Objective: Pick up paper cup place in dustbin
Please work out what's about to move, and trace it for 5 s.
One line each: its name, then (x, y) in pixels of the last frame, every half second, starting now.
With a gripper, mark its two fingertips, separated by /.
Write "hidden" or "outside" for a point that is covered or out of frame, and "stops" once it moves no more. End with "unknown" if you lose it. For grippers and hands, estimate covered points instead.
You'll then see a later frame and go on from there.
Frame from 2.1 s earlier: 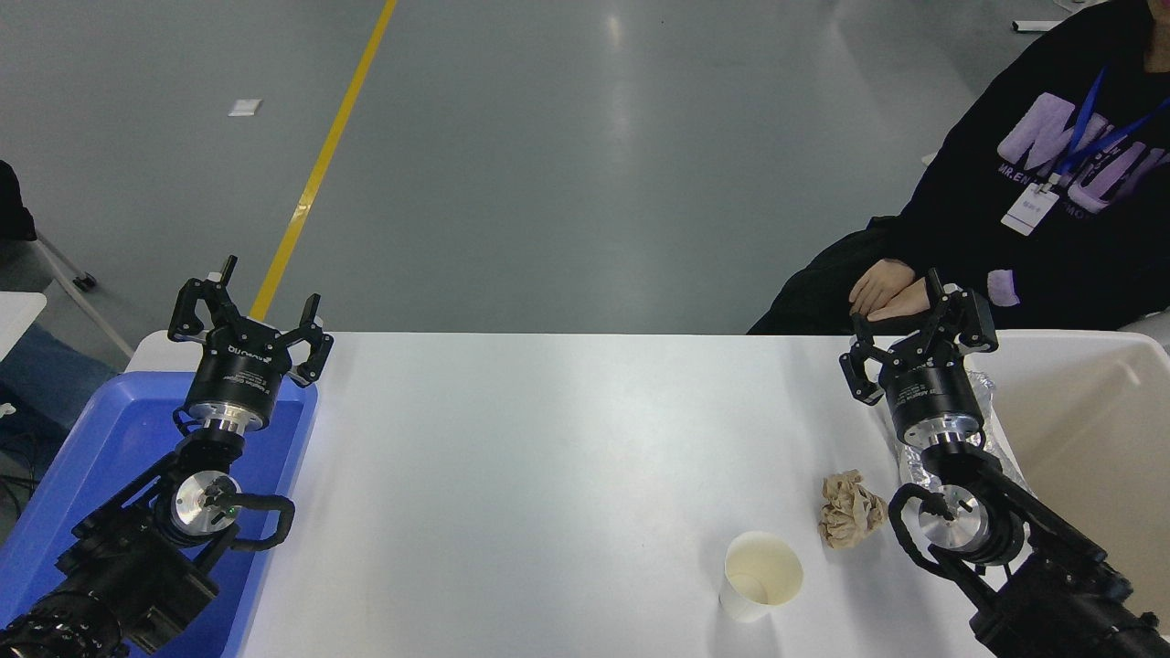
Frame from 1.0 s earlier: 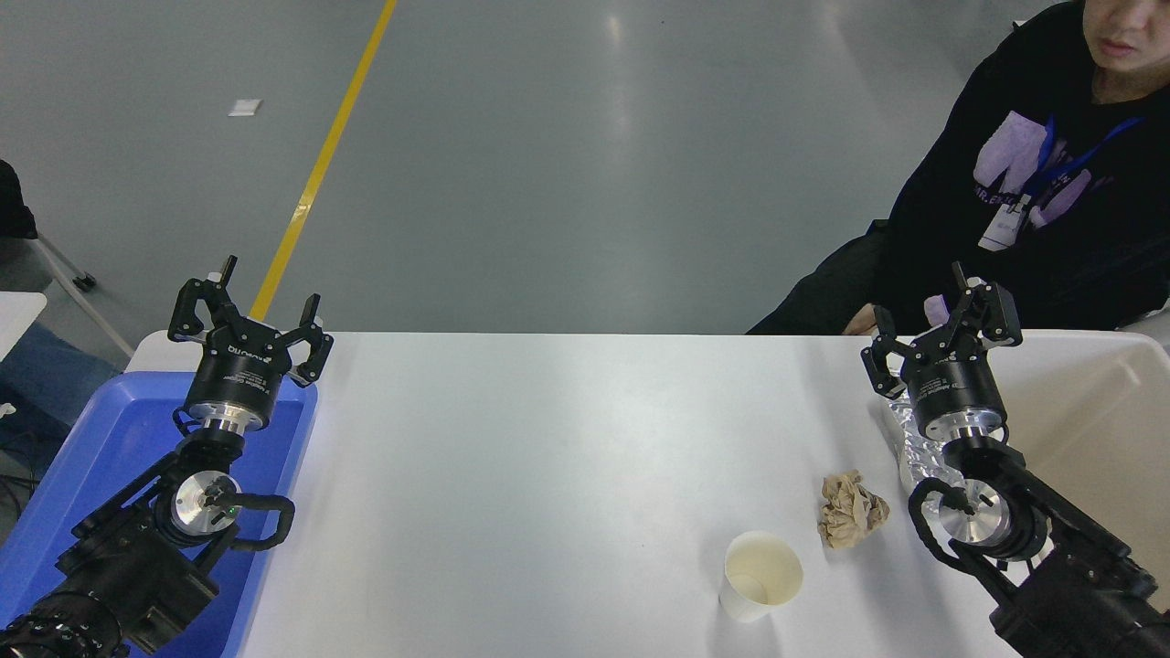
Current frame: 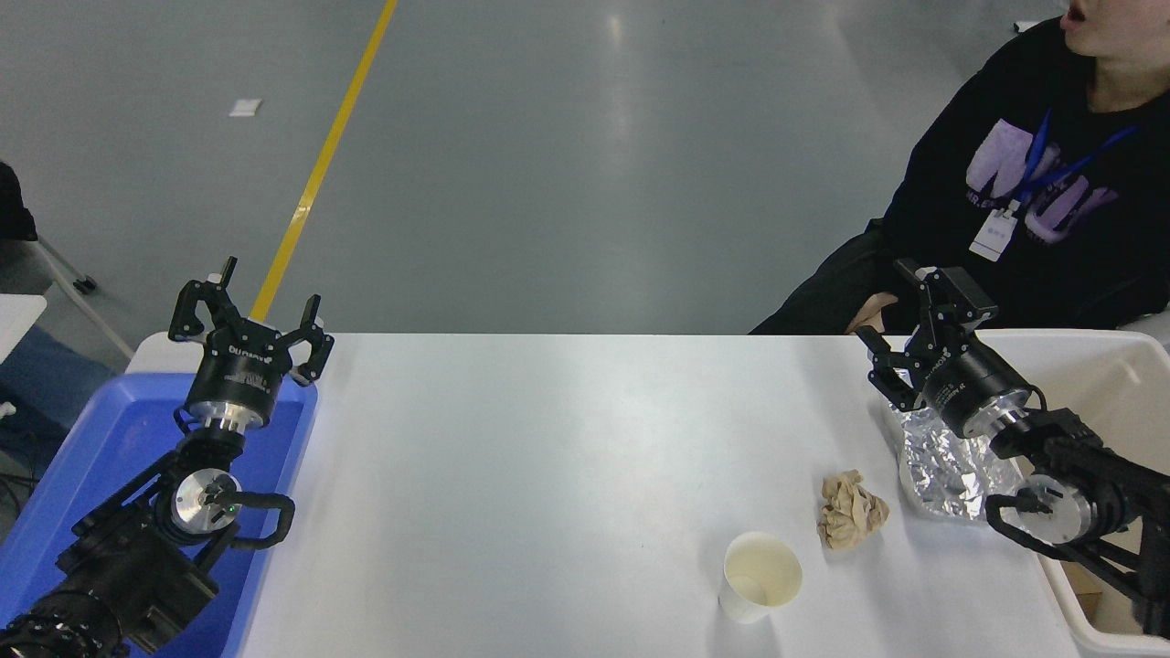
robot's right gripper: (871, 269)/(847, 333) (815, 313)/(845, 375) (800, 338)/(879, 369) (800, 286)/(898, 296) (843, 282)/(948, 287) (850, 319)/(953, 325) (792, 470)/(884, 475) (769, 528)/(853, 535) (758, 554)/(840, 560) (756, 564)/(834, 570) (775, 579)/(800, 581)

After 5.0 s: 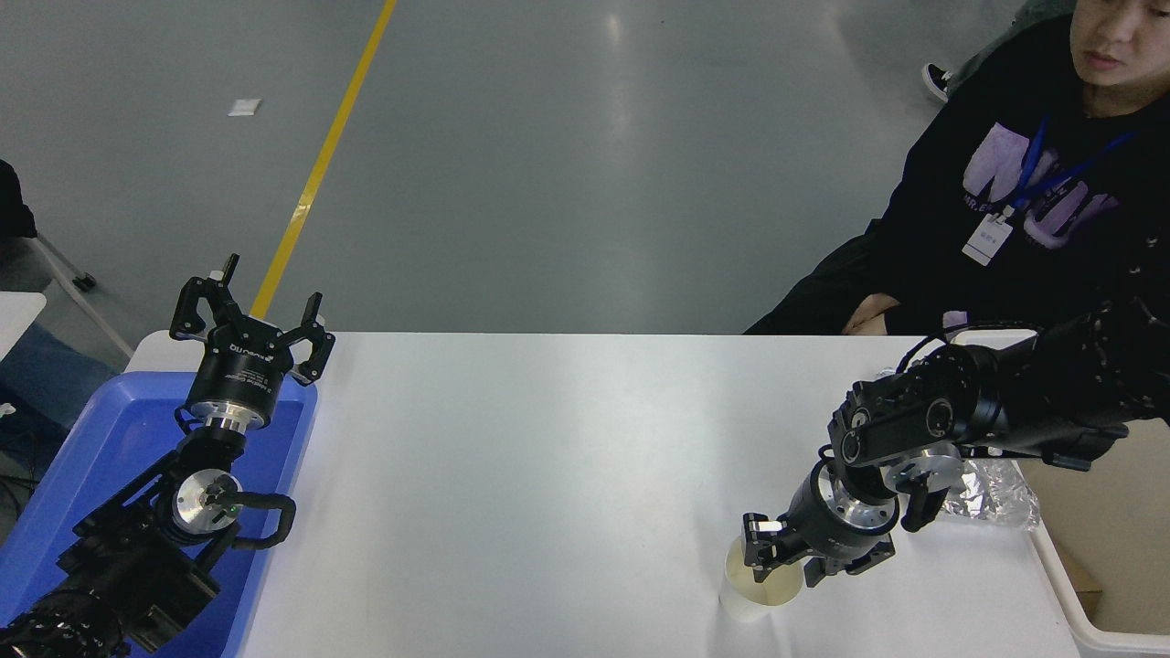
white paper cup: (760, 576) (748, 574) (746, 574) (750, 555) (774, 455) (808, 276) (868, 277) (1028, 321) (1146, 357) (1153, 417) (1141, 440)
robot's right gripper: (775, 579)/(801, 581) (784, 584)/(784, 584) (783, 585)/(783, 585) (782, 576)/(782, 576) (818, 442)/(818, 442) (860, 281)/(860, 281) (903, 282)/(903, 282) (1075, 342)/(1075, 342) outside outside outside

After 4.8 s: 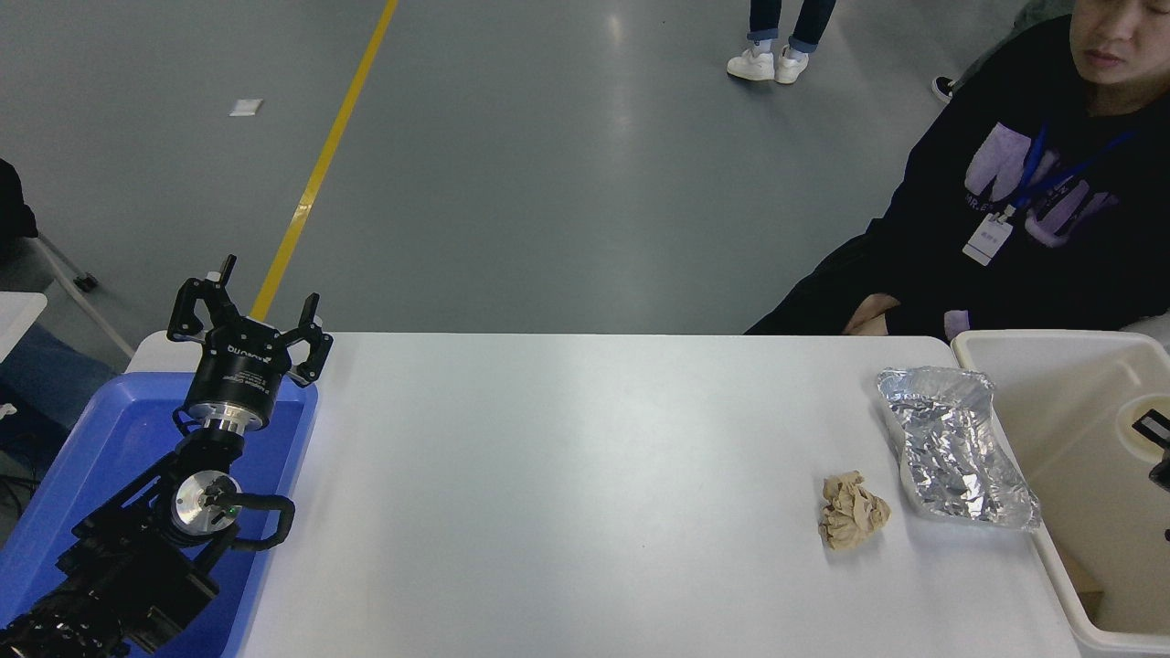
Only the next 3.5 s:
robot's right gripper: outside outside outside (1163, 429)/outside (1131, 425)/outside (984, 433)/(1069, 479) (852, 383)/(951, 398) (810, 342)/(913, 347)

